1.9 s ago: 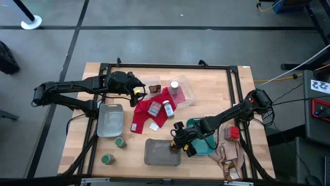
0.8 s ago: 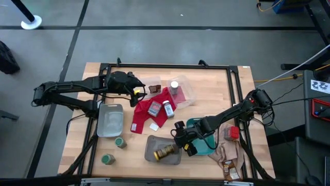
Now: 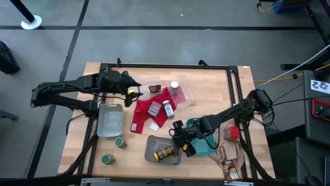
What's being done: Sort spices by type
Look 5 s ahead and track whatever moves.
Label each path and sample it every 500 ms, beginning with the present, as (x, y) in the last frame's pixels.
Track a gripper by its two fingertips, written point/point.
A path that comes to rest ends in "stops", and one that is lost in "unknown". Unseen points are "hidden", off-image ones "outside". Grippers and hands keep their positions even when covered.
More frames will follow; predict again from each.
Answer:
robot's left gripper: (141, 86)/(142, 94) (127, 115)/(127, 123) (114, 130)/(118, 135) (115, 135)/(119, 141) (117, 137)/(121, 143) (119, 136)/(123, 142) (120, 138)/(124, 145) (119, 138)/(123, 145) (119, 138)/(123, 145) (119, 139)/(122, 145) (121, 142)/(124, 147)
robot's right gripper: (177, 148)/(173, 138) (174, 140)/(172, 130) stops

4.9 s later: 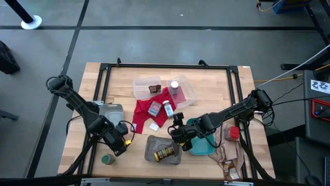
green-lidded spice jar: hidden (126, 142) (122, 128) (119, 114) hidden hidden hidden hidden hidden (114, 120) (114, 120)
robot's left gripper: (120, 141)/(123, 147) (123, 135)/(126, 141) (112, 117)/(116, 121) (108, 109)/(113, 113) (113, 113)/(117, 117) (112, 114)/(117, 118) (111, 113)/(116, 119) (108, 116)/(113, 122) (102, 126)/(109, 130) (98, 145)/(105, 149) (100, 156)/(106, 162)

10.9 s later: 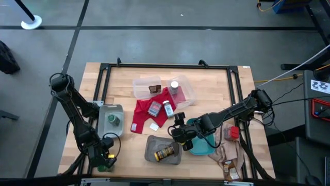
robot's left gripper: (104, 162)/(108, 165) (104, 161)/(108, 165) (101, 161)/(105, 164) (99, 162)/(102, 165) (95, 160)/(97, 164) (94, 159)/(98, 165) (94, 159)/(98, 165) (94, 159)/(98, 165) (94, 163)/(98, 170) (92, 167)/(96, 173) (95, 166)/(100, 171)
robot's right gripper: (175, 137)/(173, 127) (175, 137)/(173, 127) (175, 137)/(173, 127) (175, 137)/(173, 127) (175, 137)/(173, 127) (179, 134)/(177, 123) (195, 120)/(195, 110) (204, 115)/(204, 106) (206, 113)/(208, 104) (207, 115)/(209, 106) (208, 116)/(209, 107)

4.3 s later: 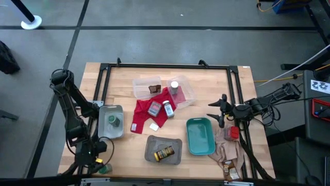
robot's left gripper: (93, 167)/(97, 173) (95, 166)/(99, 171) (94, 167)/(100, 171) (94, 168)/(99, 172) (98, 164)/(102, 169) (99, 164)/(105, 168) (99, 166)/(104, 171) (99, 166)/(104, 171) (97, 163)/(105, 172) (98, 163)/(105, 173) (100, 163)/(107, 174)

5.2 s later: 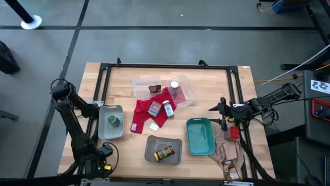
green-lidded spice jar: hidden hidden hidden hidden hidden hidden hidden (106, 157) (105, 136) (105, 125) (108, 129)
robot's left gripper: (100, 162)/(107, 173) (100, 162)/(107, 173) (100, 162)/(107, 173) (98, 165)/(105, 177) (99, 165)/(104, 177) (102, 166)/(106, 173) (103, 164)/(107, 169) (102, 154)/(106, 158) (99, 134)/(105, 136) (100, 125)/(106, 127) (103, 128)/(109, 130)

